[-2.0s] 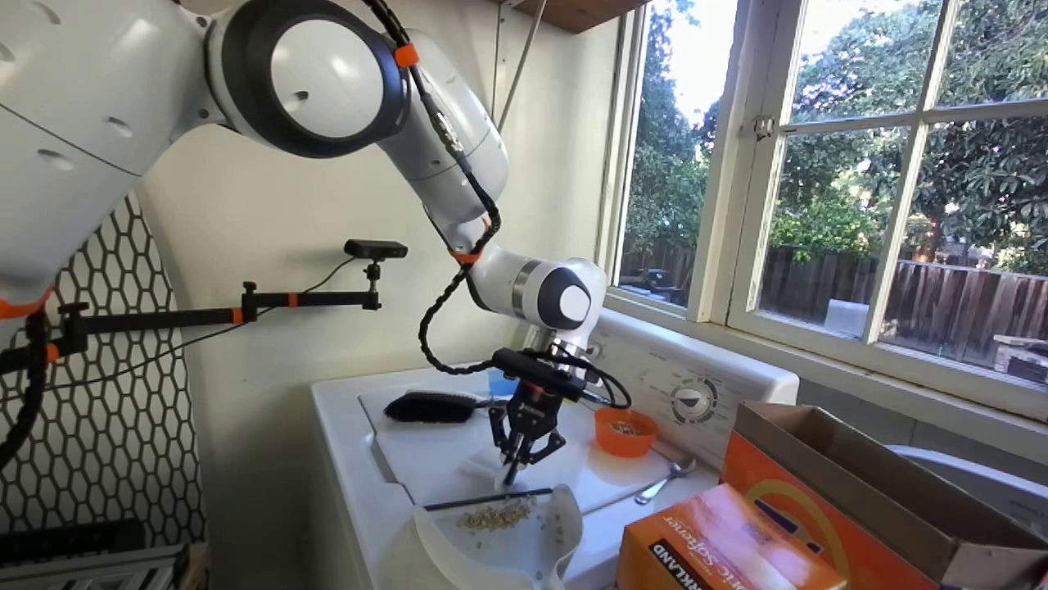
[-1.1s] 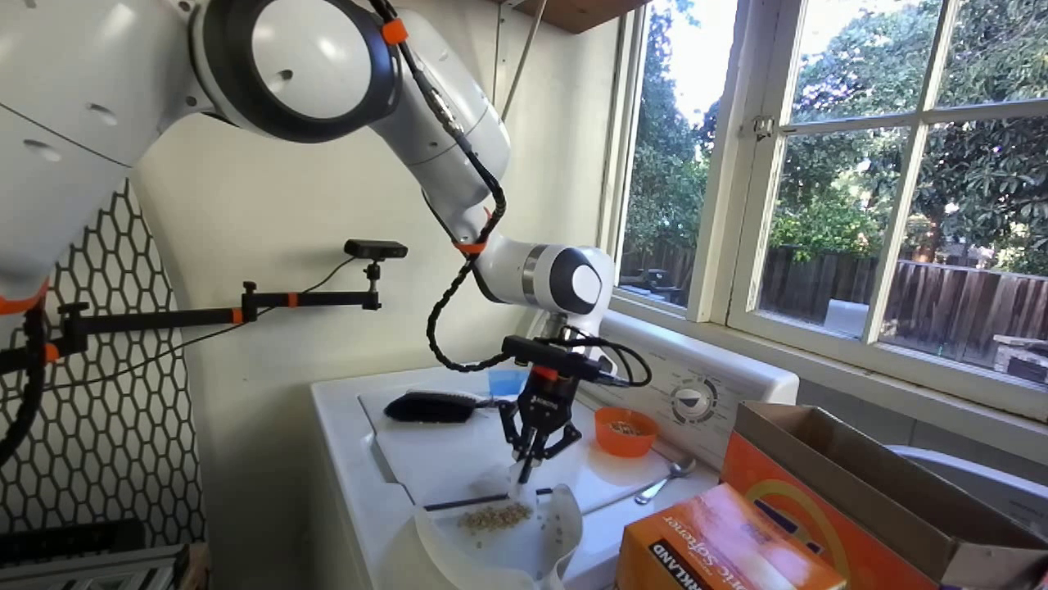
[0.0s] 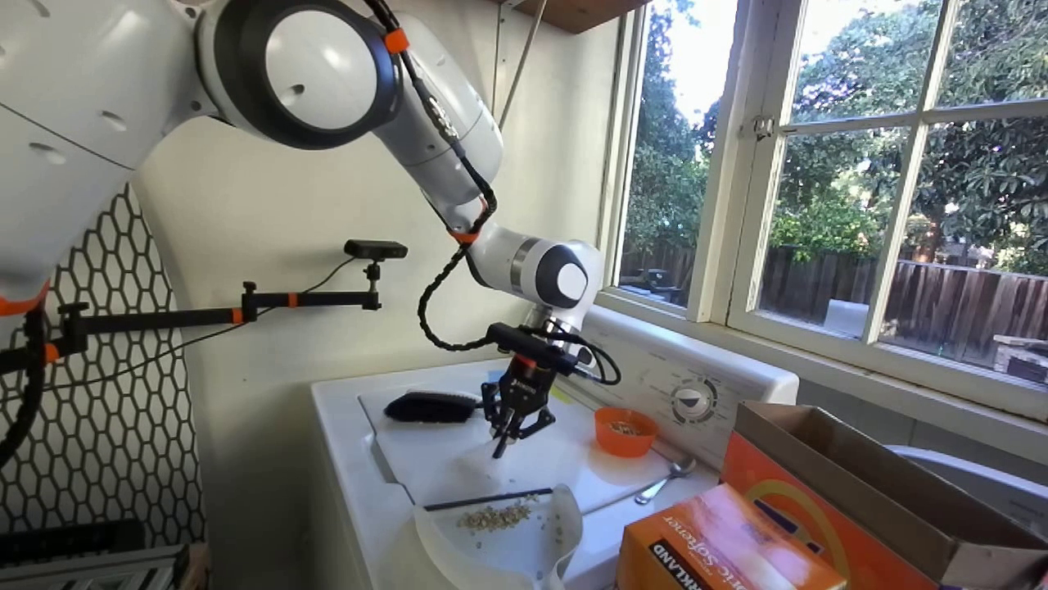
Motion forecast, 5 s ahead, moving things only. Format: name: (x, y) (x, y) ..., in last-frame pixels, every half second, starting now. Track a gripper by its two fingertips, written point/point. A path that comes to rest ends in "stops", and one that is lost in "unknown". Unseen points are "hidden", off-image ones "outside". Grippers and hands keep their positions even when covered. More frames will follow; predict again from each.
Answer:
white paper napkin: (491, 454) (485, 474) (491, 481) (497, 488) (513, 483) (534, 463) (537, 461) (531, 467) (522, 472) (514, 477) (507, 486)
gripper: (498, 460)/(493, 457) (490, 488)/(485, 485) (497, 502)/(492, 498) (508, 504)/(502, 500) (523, 498)/(517, 495) (538, 463)/(532, 460) (543, 459)/(537, 457) (533, 477)/(528, 475) (532, 482)/(526, 479) (522, 492)/(516, 489) (513, 495)/(507, 492)

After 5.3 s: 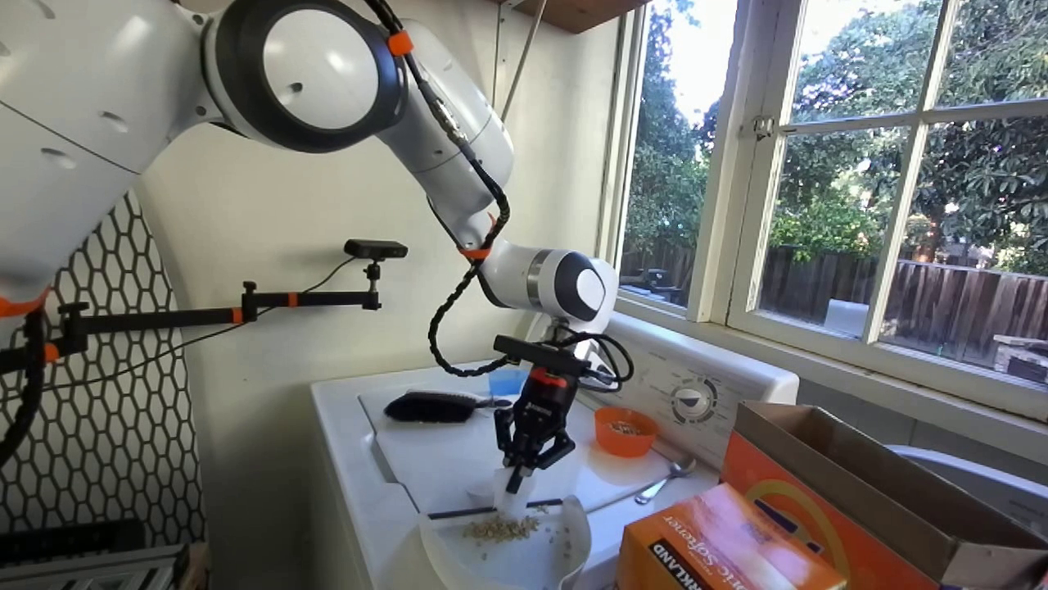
white paper napkin: (503, 492) (535, 469) (534, 474) (524, 478) (522, 483) (520, 489) (527, 488) (536, 474) (530, 475) (527, 481) (529, 489)
gripper: (513, 494)/(507, 491) (536, 469)/(530, 467) (537, 478)/(531, 475) (528, 491)/(523, 488) (527, 496)/(522, 493) (524, 502)/(519, 500) (530, 494)/(525, 491) (539, 474)/(533, 471) (531, 478)/(526, 475) (528, 492)/(523, 490) (531, 501)/(526, 498)

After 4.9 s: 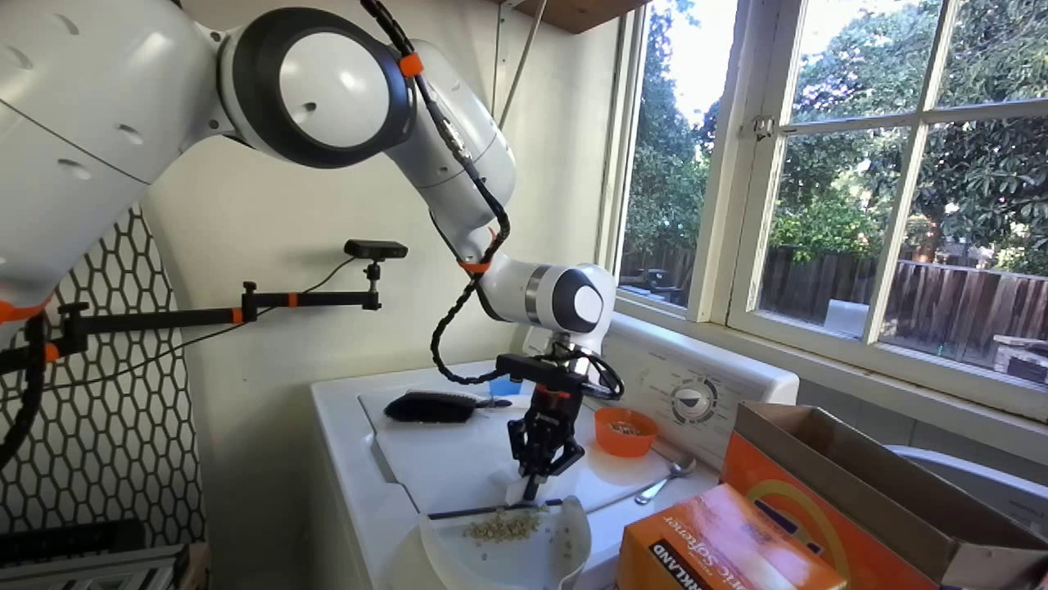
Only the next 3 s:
white paper napkin: (529, 488) (529, 495) (534, 495) (541, 479) (548, 453) (535, 448) (532, 456)
gripper: (530, 500)/(525, 497) (531, 506)/(526, 503) (535, 505)/(529, 503) (546, 485)/(541, 483) (549, 451)/(544, 449) (535, 444)/(530, 441) (553, 439)/(526, 425)

